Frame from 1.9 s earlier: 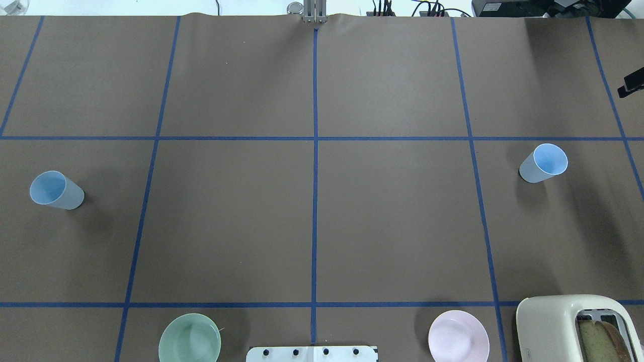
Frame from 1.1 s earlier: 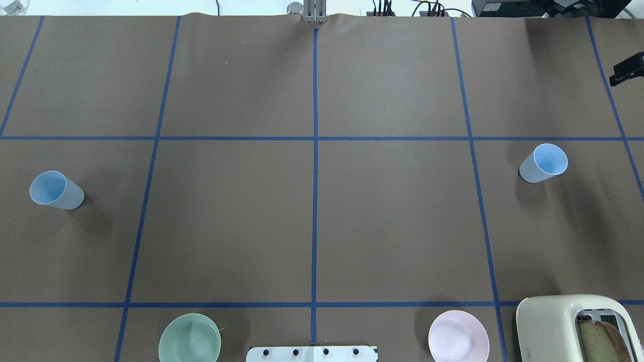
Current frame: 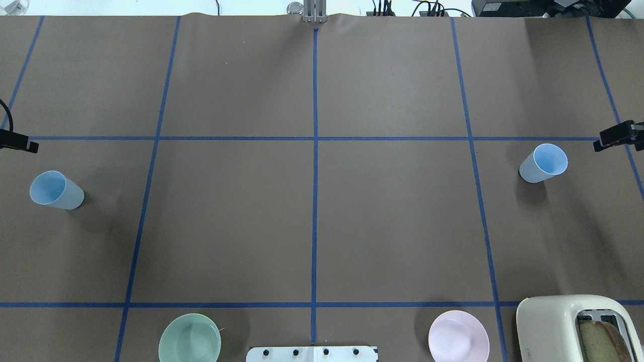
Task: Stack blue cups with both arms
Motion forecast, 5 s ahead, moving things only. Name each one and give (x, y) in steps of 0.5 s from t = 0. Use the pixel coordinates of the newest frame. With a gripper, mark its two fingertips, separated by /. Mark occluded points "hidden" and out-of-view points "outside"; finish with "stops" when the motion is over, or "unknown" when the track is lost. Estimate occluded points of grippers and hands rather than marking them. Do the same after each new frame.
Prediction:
light blue cup: (56, 190) (56, 190) (56, 190) (56, 190) (58, 189) (74, 183) (119, 159) (188, 155) (213, 155) stops
robot's left gripper: (2, 145)/(36, 148) (19, 168)/(54, 172) (16, 180)/(50, 184) (24, 183)/(53, 187) (42, 186)/(47, 186) (59, 179)/(60, 180) (99, 153)/(100, 153) (171, 154)/(172, 154) (196, 154)/(197, 154) stops
robot's right gripper: (597, 147)/(636, 146) (595, 148)/(633, 146) (594, 147)/(632, 146) (594, 146)/(631, 145) (594, 147)/(631, 145) (591, 145)/(629, 144) (569, 130)/(606, 130) (554, 134)/(589, 135) (557, 143)/(594, 144) (552, 150)/(588, 151) (550, 156)/(585, 155)

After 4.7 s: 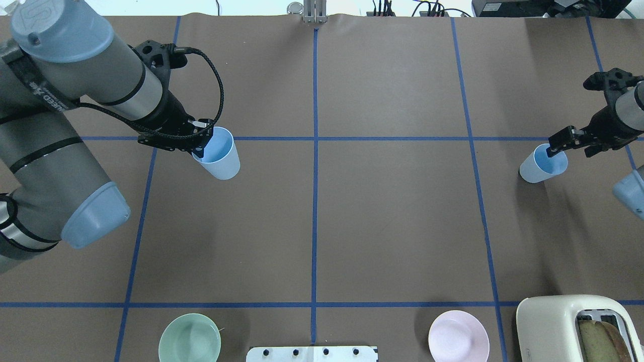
light blue cup: (217, 153) (217, 153) (217, 153) (219, 153) (240, 155) (279, 165) (313, 175) (315, 182) stops
light blue cup: (543, 163) (543, 163) (543, 163) (543, 162) (534, 144) (517, 111) (499, 90) (496, 87) (494, 85) (491, 84) (446, 96)
robot's left gripper: (200, 153)/(201, 153) (200, 152)/(202, 152) (200, 152)/(201, 152) (200, 152)/(202, 152) (218, 152)/(219, 152) (268, 165)/(269, 165) (299, 173)/(300, 173) (299, 180)/(300, 180) (300, 183)/(301, 183) (292, 183)/(311, 181) (237, 158)/(276, 154)
robot's right gripper: (550, 153)/(586, 153) (550, 157)/(586, 157) (550, 159)/(583, 158) (559, 160)/(565, 160) (554, 150)/(555, 150) (531, 102)/(532, 102) (516, 85)/(518, 85) (515, 84)/(516, 84) (514, 84)/(516, 84) (512, 82)/(514, 82) (466, 96)/(467, 96)

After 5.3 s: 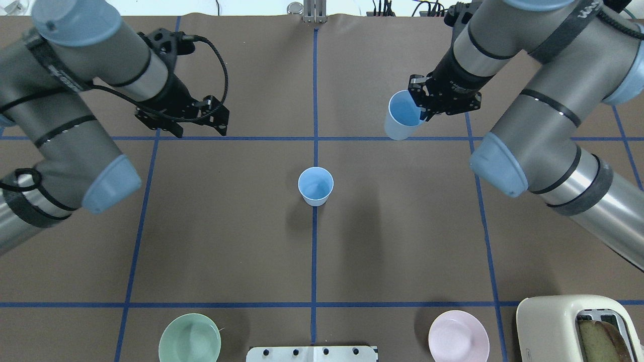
light blue cup: (404, 115) (358, 139) (325, 145) (307, 152) (311, 159) (312, 166) (312, 169) (314, 169) (315, 172) (316, 178) (316, 183)
robot's left gripper: (183, 133)/(223, 131) (81, 96)/(121, 101) (29, 89)/(69, 97) (22, 90)/(61, 98) (22, 90)/(61, 99) (23, 91)/(62, 99) (24, 92)/(63, 100) (24, 92)/(63, 100) (24, 91)/(64, 100) (24, 92)/(63, 100) (13, 93)/(52, 103)
robot's right gripper: (424, 117)/(425, 117) (376, 144)/(378, 144) (345, 148)/(346, 148) (326, 154)/(327, 154) (328, 161)/(329, 162) (331, 169)/(332, 169) (329, 173)/(330, 173) (332, 170)/(334, 171) (326, 170)/(342, 174) (320, 158)/(362, 169) (440, 81)/(483, 85)

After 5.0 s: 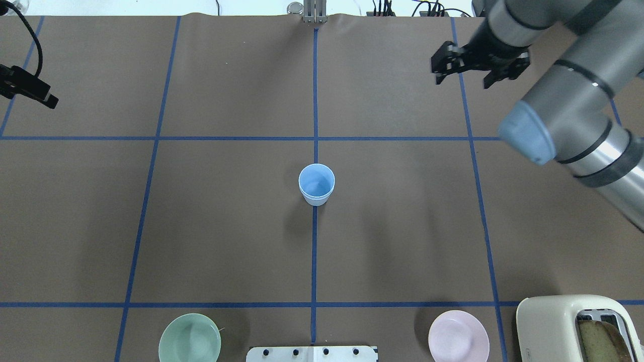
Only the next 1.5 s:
robot's left gripper: (14, 93)/(53, 103) outside outside outside
robot's right gripper: (435, 83)/(479, 87) (558, 66)/(601, 63) (629, 77)/outside (638, 79)/outside

